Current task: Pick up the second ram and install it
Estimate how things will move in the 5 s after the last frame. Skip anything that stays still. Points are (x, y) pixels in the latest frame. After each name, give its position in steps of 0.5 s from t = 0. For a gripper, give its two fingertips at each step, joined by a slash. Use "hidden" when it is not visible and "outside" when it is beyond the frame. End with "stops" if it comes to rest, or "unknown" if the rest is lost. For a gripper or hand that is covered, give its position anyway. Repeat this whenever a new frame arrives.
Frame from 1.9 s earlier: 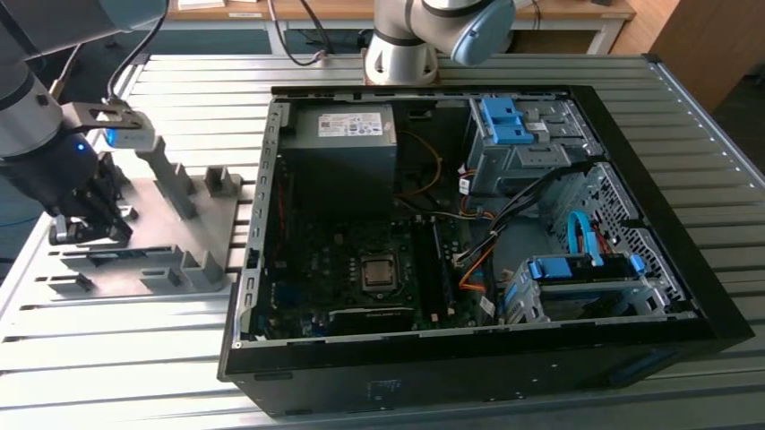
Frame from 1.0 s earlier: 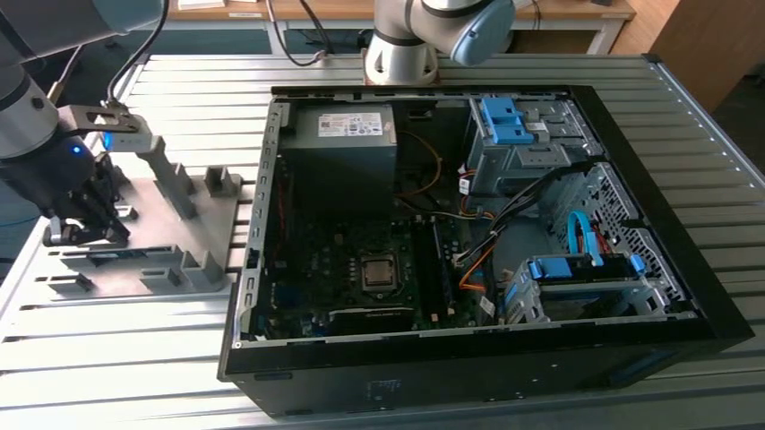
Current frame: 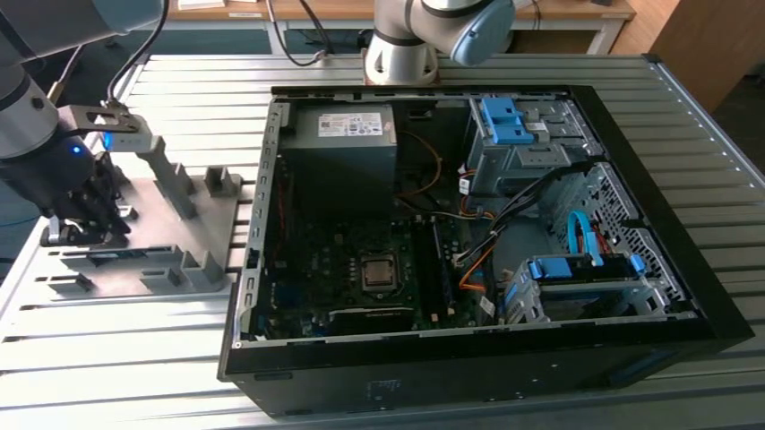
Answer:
gripper: (129, 228)/(126, 237) (131, 223)/(124, 242) (130, 225)/(123, 243) (130, 228)/(124, 246) (132, 232)/(126, 250) (133, 236)/(127, 254) (135, 239)/(130, 257) (136, 241)/(131, 259) (136, 242)/(132, 257) (134, 249)/(134, 251) (135, 249)/(134, 251)

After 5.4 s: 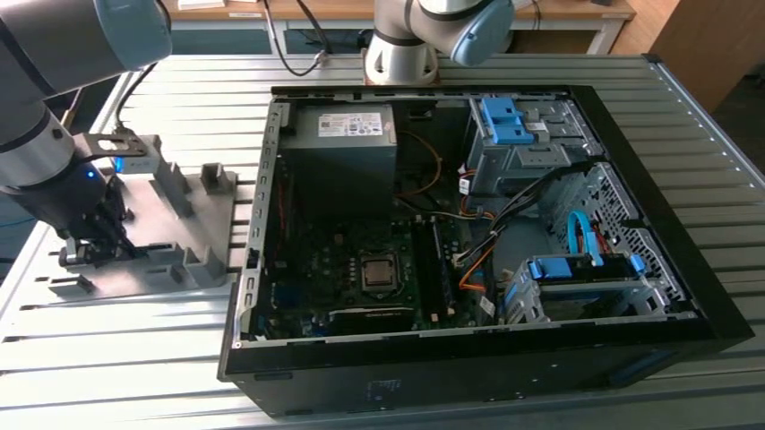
RAM stick: (117, 253) (116, 252) (114, 250) (110, 244) (106, 238) (102, 233) (100, 229) (98, 226) (95, 221) (91, 217) (87, 214)
gripper: (135, 249)/(134, 251) (135, 249)/(134, 252) (131, 244)/(130, 247) (126, 237)/(125, 240) (122, 232)/(121, 234) (120, 227)/(119, 230) (117, 223)/(116, 226) (114, 219)/(113, 222) (110, 215)/(110, 218) (108, 212)/(106, 215) (105, 208)/(104, 211)

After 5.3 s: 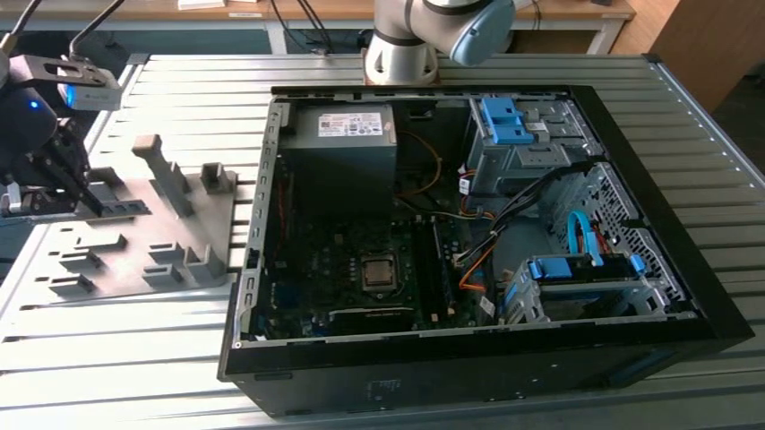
RAM stick: (85, 211) (82, 208) (78, 204) (75, 201) (72, 198) (69, 195) (66, 191) (63, 188) (60, 184) (56, 181) (51, 177)
gripper: (103, 206)/(102, 209) (100, 203)/(99, 205) (97, 199)/(96, 202) (93, 195)/(92, 198) (91, 191)/(89, 194) (88, 188)/(87, 191) (85, 185)/(84, 188) (82, 181)/(81, 184) (79, 177)/(78, 180) (76, 173)/(74, 176) (72, 169)/(71, 172)

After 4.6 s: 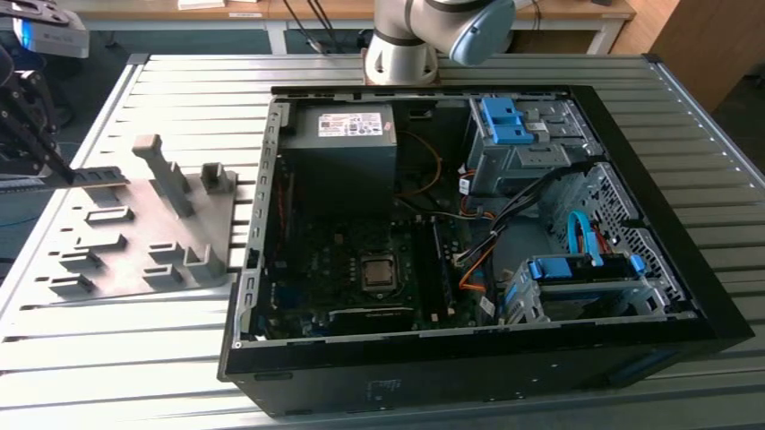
RAM stick: (55, 180) (51, 176) (47, 172) (44, 169) (40, 166) (37, 161) (34, 157) (30, 152) (25, 146) (18, 136) (11, 127)
gripper: (75, 172)/(74, 176) (72, 169)/(70, 172) (69, 165)/(67, 168) (66, 161)/(64, 165) (63, 158)/(62, 162) (60, 154)/(58, 157) (56, 150)/(54, 153) (52, 145)/(51, 148) (47, 138)/(45, 141) (39, 129)/(37, 132) (31, 119)/(29, 122)

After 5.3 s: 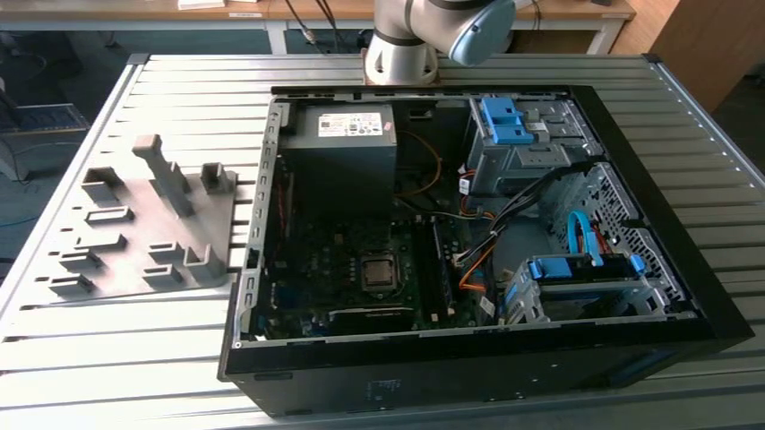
RAM stick: (7, 121) (6, 118) (9, 118) (12, 118) (20, 118) (28, 118) (36, 118) (46, 118) (56, 117) (65, 117) (73, 117)
gripper: (26, 113)/(24, 116) (25, 112)/(23, 115) (26, 112)/(24, 115) (33, 112)/(31, 115) (43, 112)/(42, 115) (53, 112)/(51, 116) (64, 112)/(62, 116) (74, 113)/(72, 116) (82, 113)/(81, 116) (91, 113)/(89, 116) (100, 113)/(99, 116)

